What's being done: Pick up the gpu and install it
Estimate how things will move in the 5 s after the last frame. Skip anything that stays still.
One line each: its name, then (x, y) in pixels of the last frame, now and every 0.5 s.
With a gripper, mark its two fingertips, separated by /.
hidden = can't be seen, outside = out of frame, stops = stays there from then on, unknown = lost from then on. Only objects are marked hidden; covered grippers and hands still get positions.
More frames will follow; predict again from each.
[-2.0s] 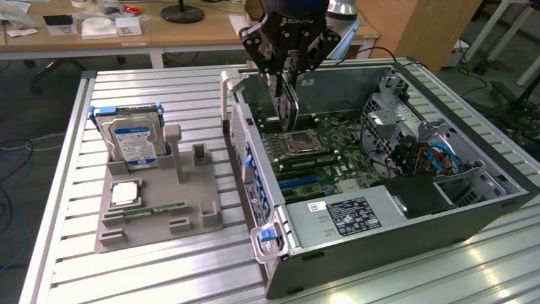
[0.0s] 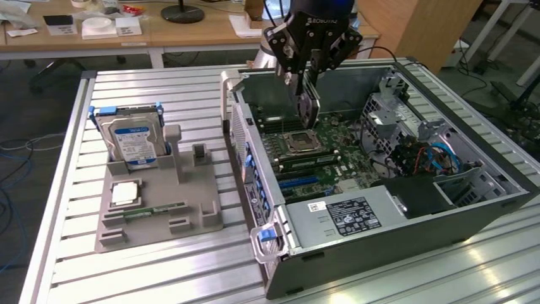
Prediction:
graphics card: (304, 91) (307, 91) (308, 91) (311, 90) (316, 89) (324, 88) (332, 87) (339, 86) (348, 85) (357, 83) (366, 82)
gripper: (306, 91)/(296, 92) (310, 91)/(300, 91) (311, 91)/(301, 91) (312, 90)/(302, 91) (319, 90)/(309, 91) (327, 89)/(317, 90) (336, 88)/(326, 89) (345, 88)/(335, 88) (355, 87)/(345, 87) (364, 86)/(355, 87) (372, 85)/(363, 86)

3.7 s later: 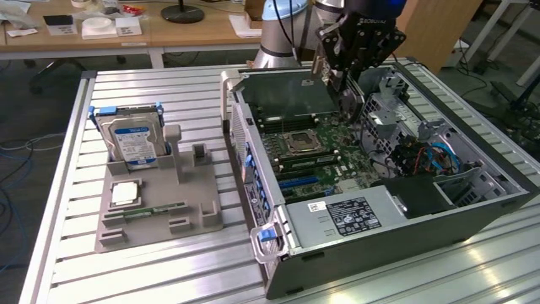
graphics card: (343, 85) (352, 84) (361, 83) (369, 82) (375, 81) (381, 80) (386, 79) (391, 78) stops
gripper: (349, 87)/(339, 88) (358, 86)/(349, 87) (367, 86)/(358, 86) (376, 85)/(367, 85) (384, 84)/(375, 85) (390, 84)/(382, 84) (395, 83)/(387, 84) (399, 83)/(390, 83) stops

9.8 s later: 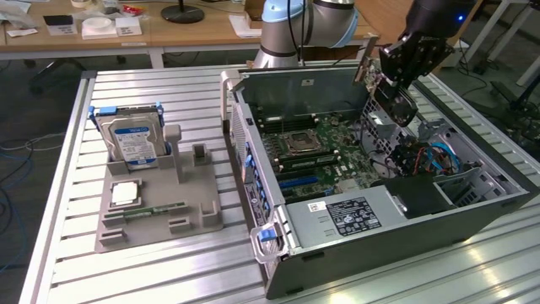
graphics card: (388, 88) (387, 89) (385, 89) (384, 90) (382, 91) (382, 91) stops

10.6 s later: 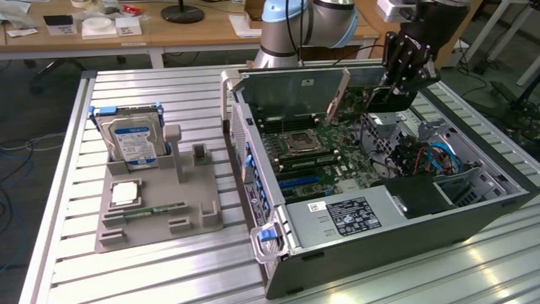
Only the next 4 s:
graphics card: (373, 99) (372, 100) (371, 101) (369, 103) (367, 106) (367, 106) (365, 106) (359, 107) (354, 108)
gripper: (384, 94)/(388, 100) (384, 94)/(388, 101) (383, 95)/(387, 101) (382, 96)/(386, 103) (379, 100)/(383, 106) (379, 100)/(383, 106) (378, 100)/(383, 106) (373, 101)/(377, 107) (366, 102)/(369, 108)

